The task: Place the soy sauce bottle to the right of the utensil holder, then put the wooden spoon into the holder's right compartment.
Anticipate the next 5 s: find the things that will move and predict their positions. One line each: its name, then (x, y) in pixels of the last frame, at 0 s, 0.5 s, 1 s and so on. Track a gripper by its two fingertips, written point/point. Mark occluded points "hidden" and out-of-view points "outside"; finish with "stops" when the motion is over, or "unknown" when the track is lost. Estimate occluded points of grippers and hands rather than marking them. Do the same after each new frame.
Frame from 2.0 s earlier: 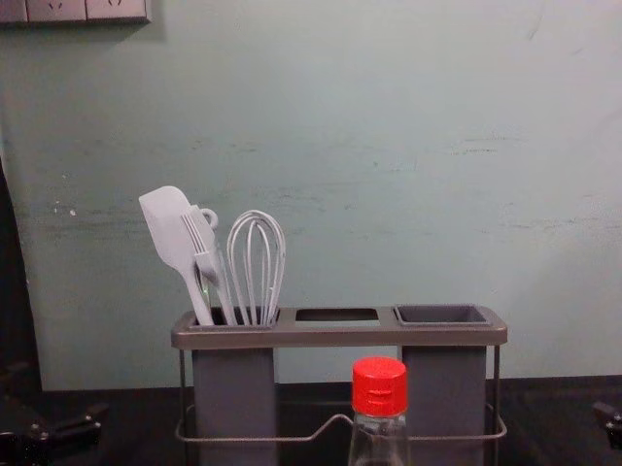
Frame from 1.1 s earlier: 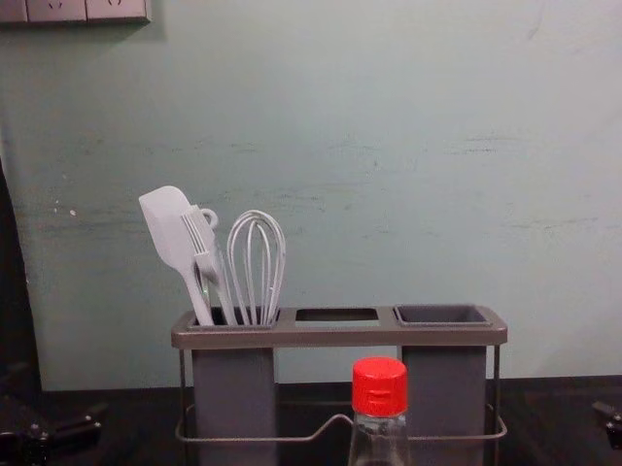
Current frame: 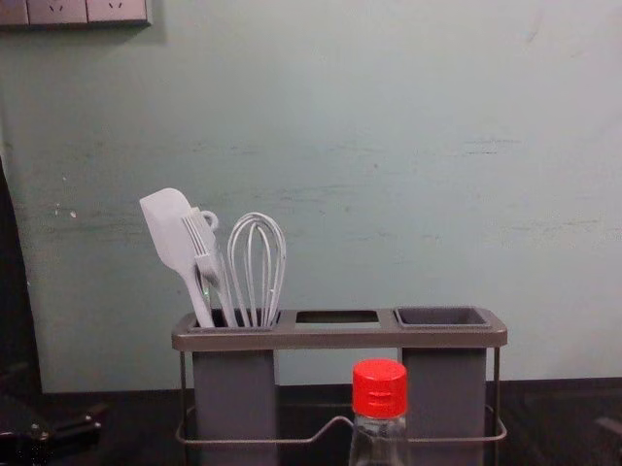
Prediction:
soy sauce bottle with red cap: (379, 437) (379, 437) (379, 437) (379, 437) (379, 437) (394, 415) (512, 390) (595, 388) (575, 385) (552, 387) (539, 390)
robot's right gripper: (609, 436)/outside (435, 431)/(521, 381) (344, 420)/(434, 368) (304, 404)/(394, 359) (324, 392)/(380, 367) (345, 355)/(382, 340) (501, 300)/(534, 288) (575, 310)/(605, 299) (551, 299)/(578, 292) (527, 304)/(554, 299) (520, 282)/(573, 272)

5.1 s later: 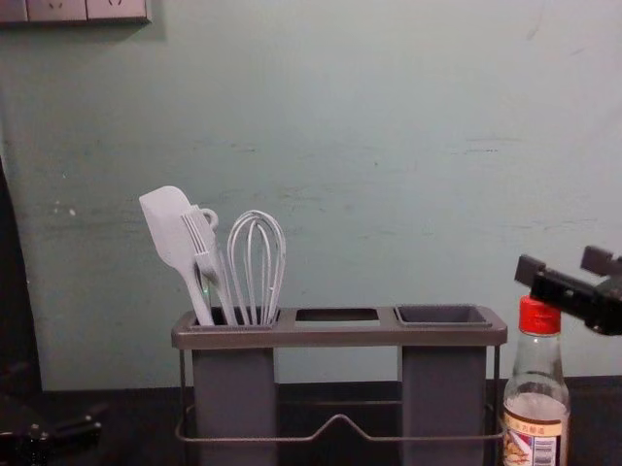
robot's right gripper: (524, 267)/(586, 255) (486, 353)/(569, 322) outside/(513, 462) outside/(513, 462) outside outside outside outside outside outside outside

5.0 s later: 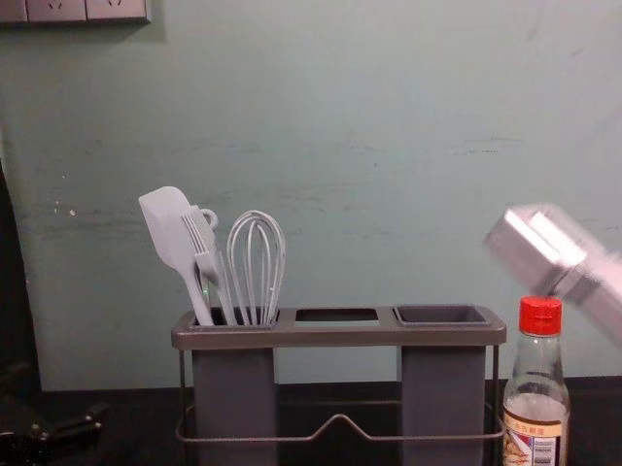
wooden spoon: hidden (476, 397) (491, 306) (506, 214) (454, 146) (418, 155) (410, 222) (408, 280) (413, 307) (414, 314) (412, 316)
robot's right gripper: outside (460, 382)/(529, 343) (482, 254)/(554, 222) (431, 125)/(497, 100) (378, 51)/(441, 30) (347, 77)/(408, 54) (346, 144)/(405, 124) (344, 209)/(402, 189) (352, 241)/(410, 220) (361, 251)/(418, 230) (380, 217)/(451, 195)

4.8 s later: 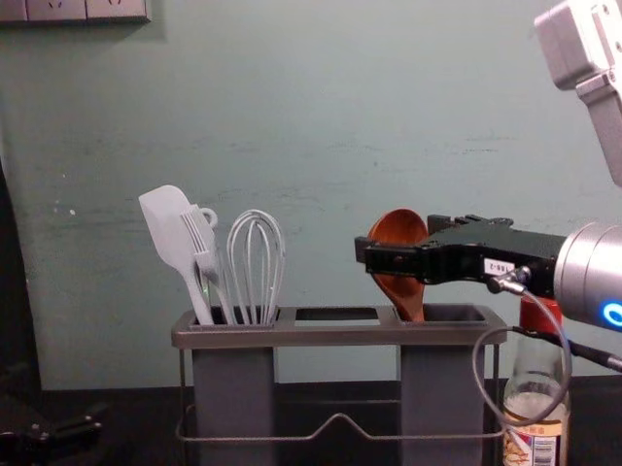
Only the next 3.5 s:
robot's right gripper: (363, 250)/(431, 225) (425, 176)/(497, 154) (574, 184)/outside outside (604, 390)/outside (592, 388)/outside stops

